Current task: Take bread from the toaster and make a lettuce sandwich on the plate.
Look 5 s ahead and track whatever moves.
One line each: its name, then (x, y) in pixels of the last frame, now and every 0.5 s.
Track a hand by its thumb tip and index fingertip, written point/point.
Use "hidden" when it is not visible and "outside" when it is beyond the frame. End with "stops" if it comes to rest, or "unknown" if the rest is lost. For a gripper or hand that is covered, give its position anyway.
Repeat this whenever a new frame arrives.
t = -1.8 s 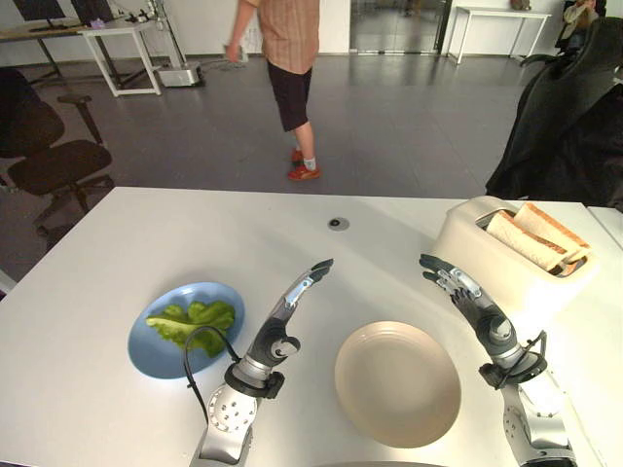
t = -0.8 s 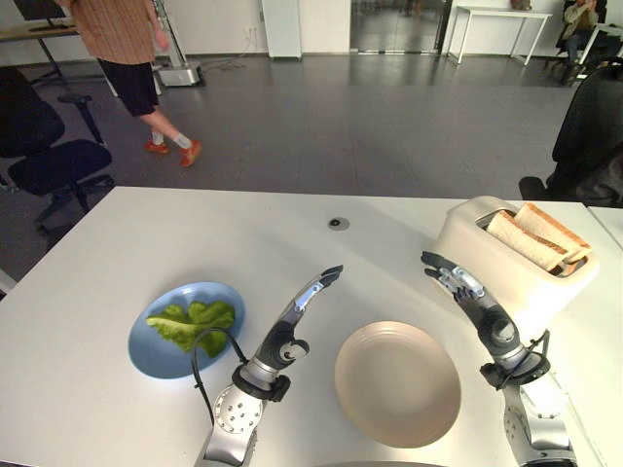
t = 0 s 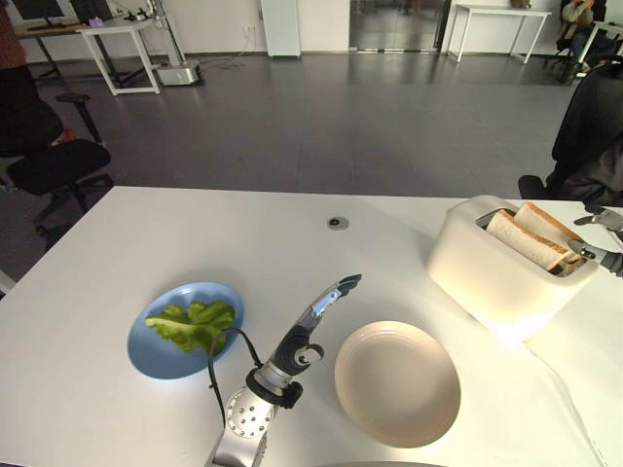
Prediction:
white bread slice: (543, 244) (541, 245) (535, 229) (504, 252) (436, 332) (396, 379) stops
green lettuce leaf: (195, 325) (195, 325) (195, 325) (195, 325) (195, 325) (196, 325) (200, 326) (205, 327) (205, 328) (203, 328) (251, 323)
left robot hand: (319, 353)/(356, 283) (319, 349)/(355, 281) (286, 326)/(316, 257) (253, 319)/(268, 254) (218, 337)/(209, 284) (190, 341)/(178, 306) (188, 333)/(186, 311) (199, 339)/(190, 313) (190, 339)/(189, 313) (181, 328)/(183, 306) (226, 318)/(231, 295)
right robot hand: (569, 244)/(575, 222) (564, 255)/(565, 229) (576, 225)/(580, 195) (547, 230)/(544, 202) (456, 288)/(430, 268) (402, 323)/(361, 308) (405, 324)/(362, 308) (408, 323)/(365, 306) (411, 324)/(367, 306) (411, 324)/(366, 306) (431, 301)/(385, 281)

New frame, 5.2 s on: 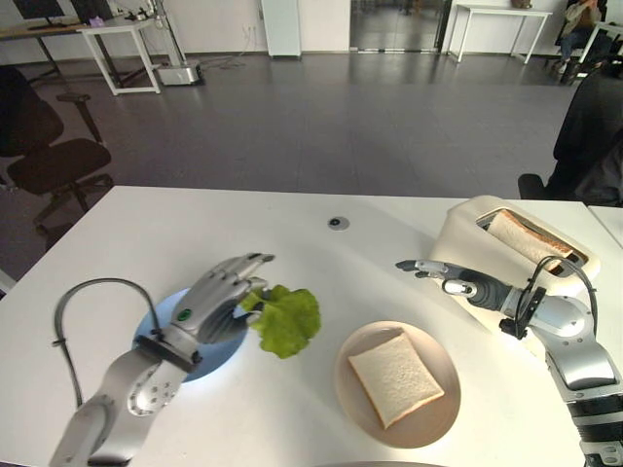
white bread slice: (396, 379) (396, 379) (396, 379) (396, 379) (396, 378) (394, 371) (392, 364) (390, 360) (390, 360) (375, 312) (364, 274)
white bread slice: (520, 252) (520, 252) (520, 252) (527, 241) (539, 215) (481, 269) (424, 322) (390, 354) (390, 353) (375, 306) (362, 270)
green lettuce leaf: (283, 319) (399, 377) (391, 382) (391, 382) (391, 381) (390, 374) (388, 367) (387, 363) (387, 363) (374, 314) (364, 276)
beige plate: (397, 384) (397, 384) (397, 384) (397, 384) (397, 382) (396, 373) (395, 364) (394, 359) (394, 359) (377, 309) (365, 271)
left robot hand: (258, 314)/(265, 290) (383, 357)/(395, 338) (373, 379)/(381, 309) (327, 345)/(350, 275) (328, 353)/(349, 285) (339, 391)/(364, 320) (350, 429)/(378, 355) (346, 453)/(374, 390) (321, 455)/(341, 422) (328, 382)/(338, 364) (333, 354)/(346, 308)
right robot hand: (444, 286)/(397, 265) (448, 277)/(402, 256) (502, 248)/(491, 171) (538, 244)/(554, 219) (563, 206)/(577, 183) (506, 231)/(501, 203) (449, 255)/(424, 223) (431, 305)/(399, 274) (472, 394)/(452, 371) (434, 368)/(424, 352) (443, 324)/(409, 287)

